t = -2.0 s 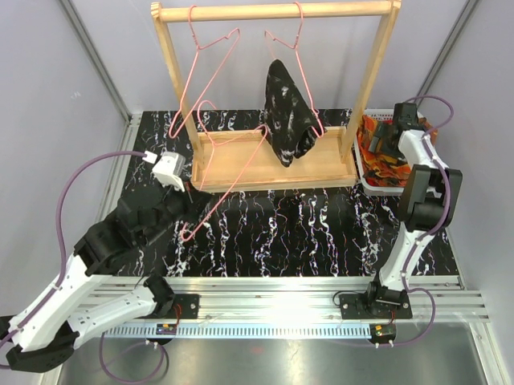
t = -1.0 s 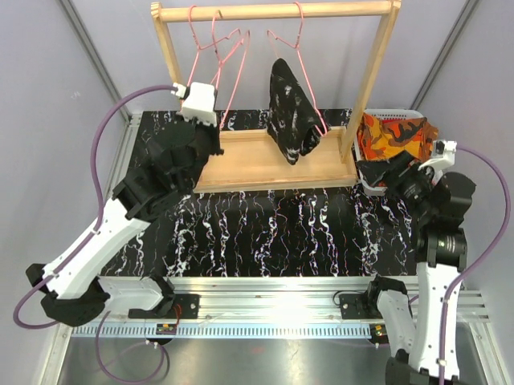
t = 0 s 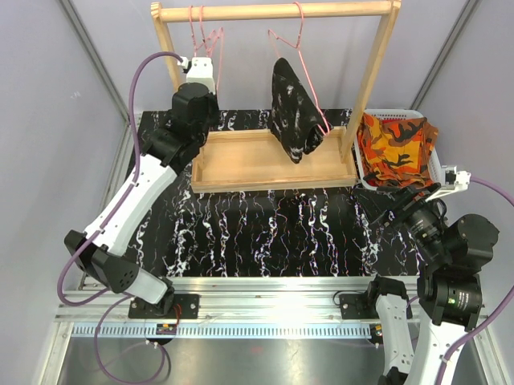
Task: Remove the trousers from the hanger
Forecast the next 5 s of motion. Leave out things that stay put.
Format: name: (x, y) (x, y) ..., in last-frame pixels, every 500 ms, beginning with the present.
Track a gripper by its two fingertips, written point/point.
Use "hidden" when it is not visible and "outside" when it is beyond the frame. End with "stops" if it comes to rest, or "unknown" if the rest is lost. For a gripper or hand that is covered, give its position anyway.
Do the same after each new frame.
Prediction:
black and white trousers: (296, 111) (289, 115) (293, 114) (293, 113) (290, 114) (291, 111) (290, 109) (274, 112) (266, 112) (230, 140) (241, 150)
pink wire hanger: (299, 69) (295, 70) (297, 70) (297, 70) (295, 71) (292, 71) (286, 71) (273, 70) (261, 69) (229, 88) (225, 103)
robot's left gripper: (209, 104)/(209, 104) (206, 111)/(234, 111) (230, 125)/(263, 129) (272, 107)/(308, 109) (290, 97)/(320, 99) (276, 93)/(293, 94) (280, 90)/(281, 90) (270, 85)/(271, 86) (259, 82)/(259, 82) (231, 108)/(231, 107) (231, 124)/(232, 124)
robot's right gripper: (357, 188)/(379, 186) (362, 187)/(388, 187) (368, 186)/(393, 194) (366, 189)/(390, 196) (360, 196)/(383, 199) (354, 196)/(373, 200) (354, 196)/(373, 199) (356, 193)/(380, 193) (333, 189)/(350, 178) (285, 174)/(305, 157) (222, 207)/(246, 180)

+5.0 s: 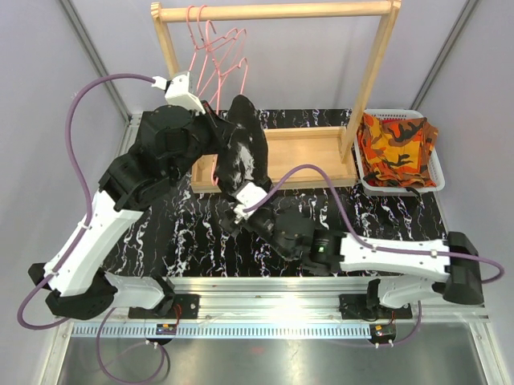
black and white trousers: (243, 150) (233, 150) (231, 149) (231, 148) (234, 145) (240, 144) (243, 144) (234, 144) (229, 141) (227, 139) (228, 144)
pink wire hanger: (226, 104) (220, 101) (219, 100) (219, 100) (217, 99) (221, 102) (224, 103) (221, 98) (214, 96) stops
robot's right gripper: (220, 205)/(246, 179) (234, 192)/(262, 170) (230, 195)/(256, 173) (232, 184)/(255, 169) (233, 179)/(257, 165) (252, 154)/(270, 143) (248, 170)/(266, 155) (235, 182)/(257, 160) (228, 175)/(253, 156) (228, 172)/(254, 154) (227, 165)/(255, 147)

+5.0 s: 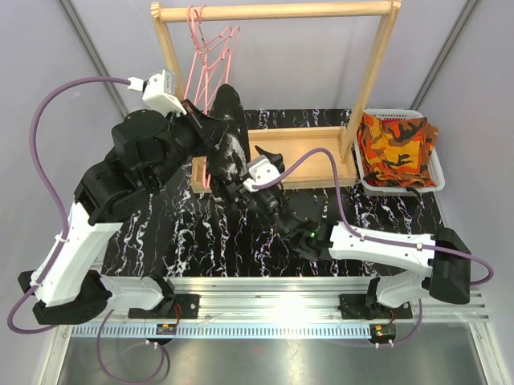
black and white trousers: (228, 144) (228, 140) (230, 139) (235, 142) (241, 144) (260, 131) (299, 117) (353, 130) (414, 140) (437, 149) (422, 151)
pink wire hanger: (213, 98) (212, 99) (213, 102) (215, 108) (217, 117) (223, 131) (233, 147) (240, 156) (235, 165) (238, 177) (243, 186)
robot's left gripper: (225, 122)/(226, 122) (226, 121)/(226, 121) (226, 124)/(226, 124) (229, 129)/(230, 129) (228, 136)/(228, 136) (233, 152)/(233, 152) (234, 171)/(235, 171) (233, 181)/(233, 181) (224, 186)/(224, 186) (230, 205)/(231, 205) (233, 209)/(233, 209)
robot's right gripper: (227, 164)/(255, 146) (221, 160)/(249, 143) (221, 150)/(244, 137) (233, 136)/(233, 135) (240, 129)/(241, 129) (269, 112)/(269, 111) (326, 64)/(326, 63) (373, 76)/(374, 76) (451, 110)/(452, 110) (469, 111)/(469, 110) (440, 118)/(441, 118)

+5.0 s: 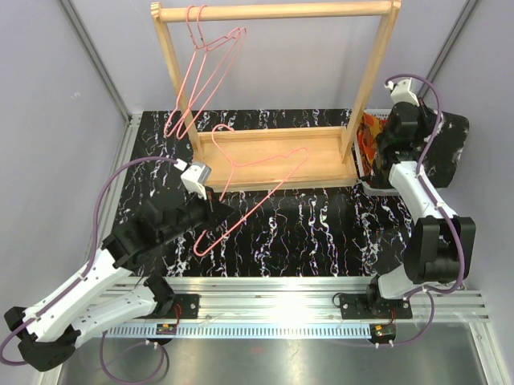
black and white trousers: (422, 151) (412, 149) (404, 148) (396, 147) stops
pink wire hanger: (243, 186) (243, 186) (243, 187) (243, 180) (241, 166) (243, 121) (250, 99) (240, 68) (230, 67) stops
robot's left gripper: (233, 209)/(233, 209) (233, 209)/(234, 209) (232, 209)/(233, 209) (232, 203)/(233, 203) (230, 195)/(230, 195) (231, 145)/(232, 145) (241, 125)/(242, 125) (228, 86)/(229, 86) (227, 87)/(227, 87) (207, 91)/(235, 93) (159, 151)/(195, 147)
robot's right gripper: (440, 118)/(441, 118) (412, 130)/(412, 130) (388, 135)/(409, 134) (397, 118)/(426, 128) (383, 135)/(405, 148) (378, 142)/(401, 155) (399, 105)/(428, 119) (369, 155)/(394, 158) (354, 167)/(371, 169) (351, 173)/(373, 174) (361, 179)/(393, 179)

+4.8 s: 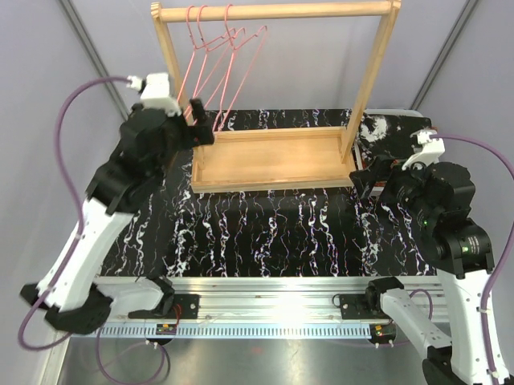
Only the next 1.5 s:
robot's left gripper: (174, 121)/(210, 118) (148, 188)/(182, 185) (136, 198)/(170, 193) (139, 197)/(173, 192)
robot's right gripper: (352, 173)/(382, 172) (375, 188)/(410, 190) (373, 198)/(408, 199) (372, 193)/(406, 194)

